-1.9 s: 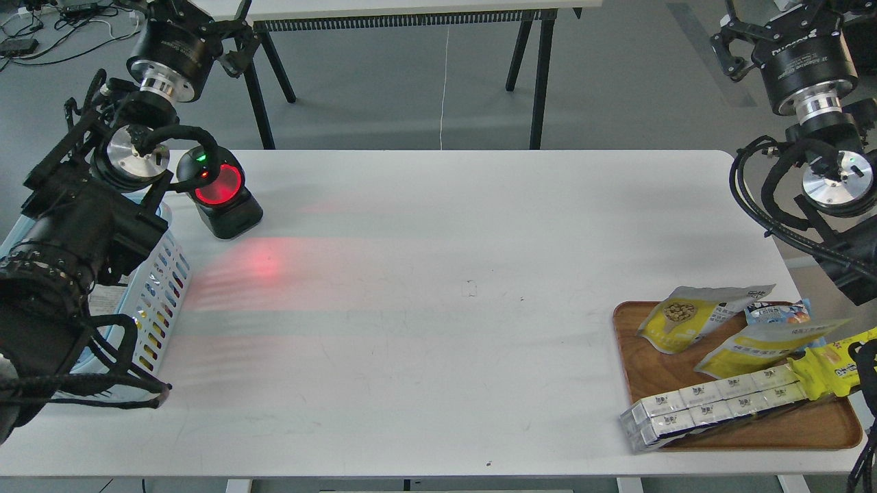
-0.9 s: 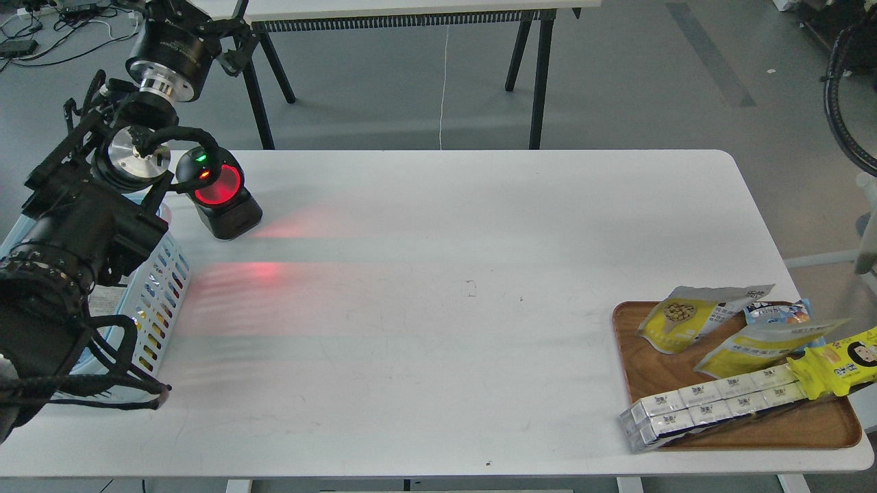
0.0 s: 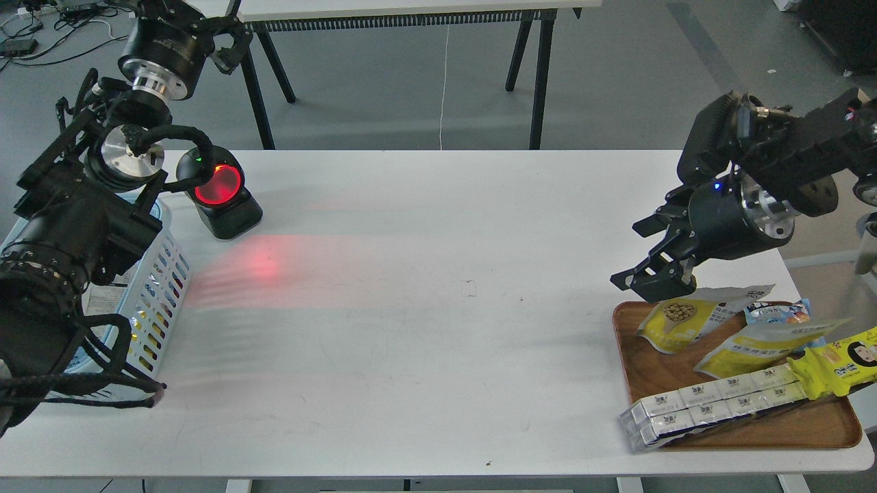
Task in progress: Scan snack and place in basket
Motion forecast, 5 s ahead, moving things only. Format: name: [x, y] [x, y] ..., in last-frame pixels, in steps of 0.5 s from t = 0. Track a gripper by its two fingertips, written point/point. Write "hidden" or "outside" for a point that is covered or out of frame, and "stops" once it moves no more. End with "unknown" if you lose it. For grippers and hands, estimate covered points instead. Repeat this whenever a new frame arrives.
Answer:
yellow and white snack pouch: [692, 315] [692, 315] [692, 315] [687, 308] [656, 274] [590, 242] [470, 236] [416, 258] [395, 299] [397, 303] [400, 306]
robot's left gripper: outside/[250, 5] outside stops
robot's right gripper: [619, 281]/[640, 234] [674, 315]/[686, 274] [700, 321]/[710, 294] [708, 296]/[709, 293] [695, 280]/[695, 280] [613, 234]/[613, 234] [494, 226]/[494, 226] [439, 242]/[439, 242] [415, 281]/[415, 281] [414, 299]/[414, 285] [414, 264]/[422, 202]

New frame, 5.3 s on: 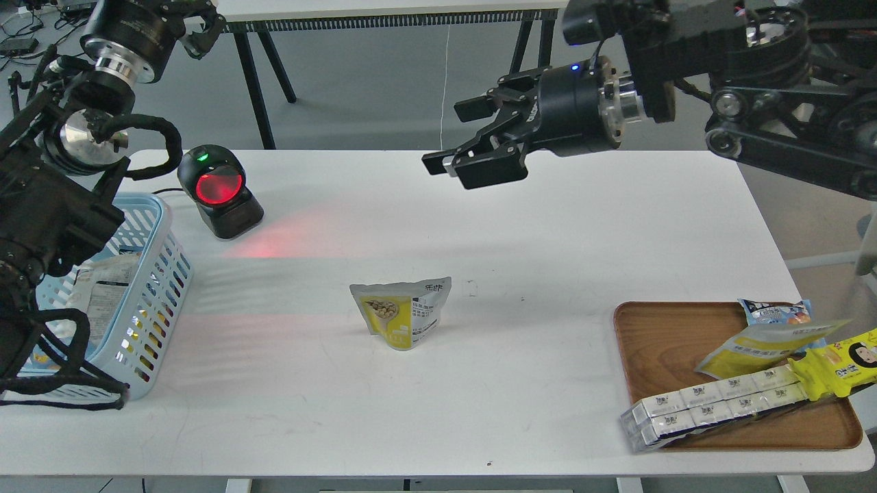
yellow and white snack pouch: [401, 308] [401, 308] [401, 308] [401, 308] [401, 309] [401, 310] [406, 313] [393, 285] [353, 224] [328, 219] [303, 213]
robot's left gripper: outside outside outside [483, 206]/[448, 152] [433, 314]/[420, 260] [410, 320]/[403, 296] [405, 310]/[405, 310] [406, 287]/[406, 287] [342, 215]/[342, 215] [300, 202]/[300, 202] [292, 206]/[292, 206]
robot's right gripper: [428, 180]/[456, 127] outside/[572, 13] outside [866, 26]/[787, 65] [808, 57]/[736, 92] [806, 62]/[735, 96] [815, 60]/[743, 94] [837, 57]/[762, 92] [848, 56]/[772, 91] stops

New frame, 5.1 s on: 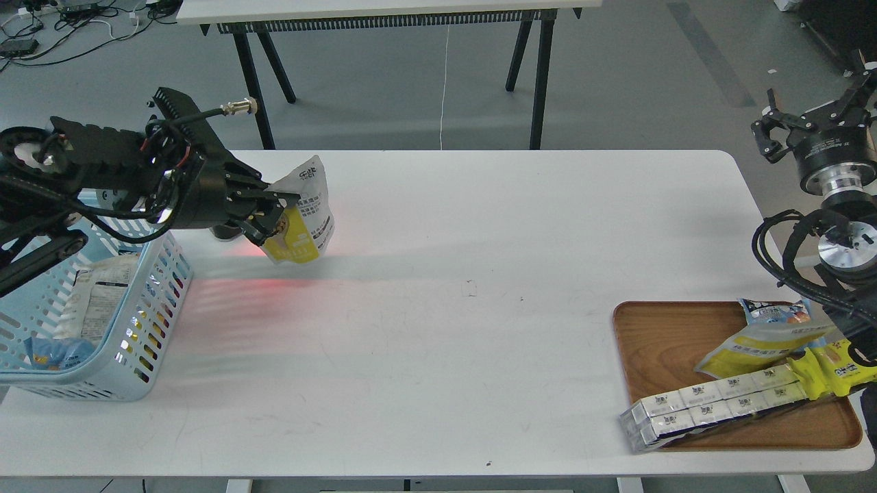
yellow and white snack pouch: [297, 212] [299, 214] [298, 208] [285, 198] [280, 193] [224, 191] [117, 196] [67, 219] [105, 232] [128, 243] [133, 248]
robot's left gripper: [292, 207]/[292, 207] [291, 220]/[291, 220] [292, 212]/[292, 212] [271, 182]/[271, 182] [279, 198]/[279, 198] [213, 157]/[213, 157] [41, 150]/[41, 150] [56, 219]/[56, 219] [109, 231]/[100, 221] [134, 195]/[83, 147] outside/[164, 12]
robot's right gripper: [848, 59]/[772, 93] [846, 60]/[770, 94] [849, 58]/[773, 93] [848, 58]/[772, 93] [848, 58]/[772, 92] [847, 59]/[771, 93] [853, 67]/[777, 101] [858, 67]/[781, 101] [865, 66]/[787, 100] [867, 66]/[790, 100] outside/[805, 73]

